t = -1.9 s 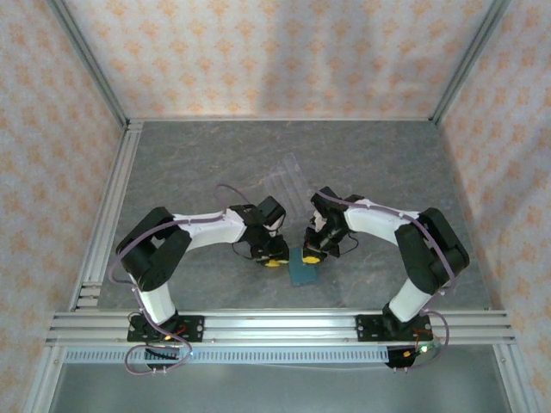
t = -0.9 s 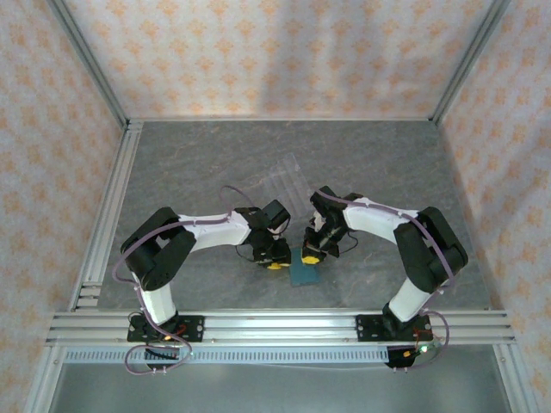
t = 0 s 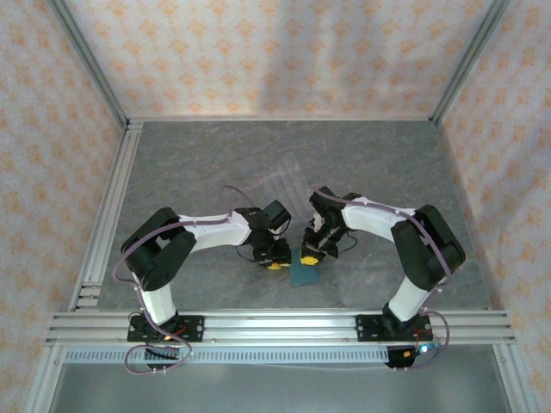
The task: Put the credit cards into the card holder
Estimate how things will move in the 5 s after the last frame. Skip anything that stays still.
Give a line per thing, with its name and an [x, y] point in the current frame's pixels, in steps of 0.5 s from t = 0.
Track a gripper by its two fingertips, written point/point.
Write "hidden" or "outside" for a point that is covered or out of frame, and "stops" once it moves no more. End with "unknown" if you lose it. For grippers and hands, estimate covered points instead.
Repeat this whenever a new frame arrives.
teal card holder: [304, 266] [304, 266] [304, 266] [305, 266] [305, 266] [309, 266] [314, 266] stops
robot's left gripper: [282, 266]/[288, 265] [282, 266]/[288, 265] [282, 266]/[288, 265] [282, 266]/[289, 265] [282, 266]/[289, 265] [282, 266]/[289, 265] [281, 257]/[290, 255] [274, 255]/[283, 253] stops
robot's right gripper: [304, 262]/[304, 262] [303, 262]/[303, 262] [304, 262]/[304, 262] [306, 262]/[306, 262] [306, 263]/[306, 263] [303, 260]/[303, 260] [308, 260]/[317, 261] [308, 256]/[321, 257] [310, 255]/[318, 255] [313, 258]/[324, 258] [315, 261]/[322, 260]

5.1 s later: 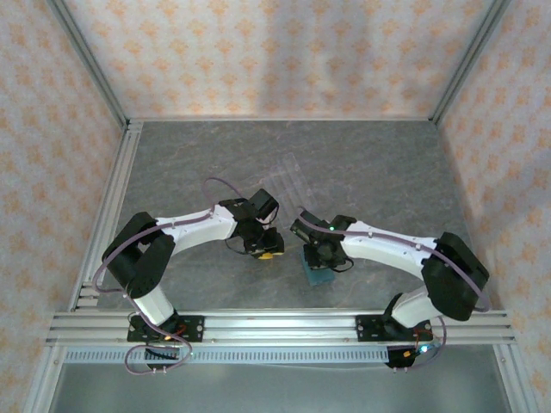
robot's left gripper: [272, 255]/[281, 253] [273, 255]/[281, 253] [295, 259]/[303, 257] [298, 262]/[307, 260] stops

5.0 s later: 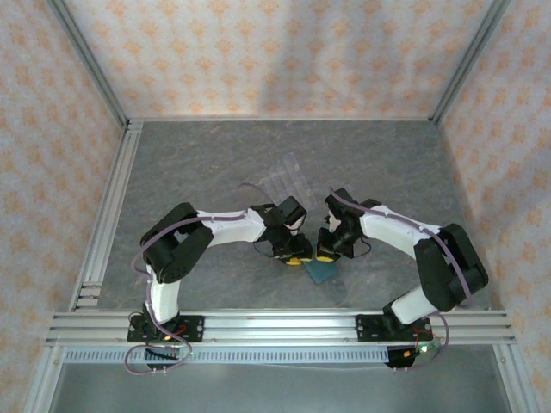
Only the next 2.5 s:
teal card holder: [319, 264] [319, 264] [319, 264] [319, 264] [329, 259] [332, 258]
robot's left gripper: [301, 261]/[310, 259] [301, 261]/[310, 260] [301, 261]/[310, 260] [301, 261]/[309, 259] [271, 222]/[292, 218] [165, 201]/[199, 194]
robot's right gripper: [320, 258]/[320, 258] [320, 260]/[320, 260] [321, 261]/[321, 261] [322, 264]/[322, 264] [313, 246]/[333, 254] [348, 196]/[377, 207]

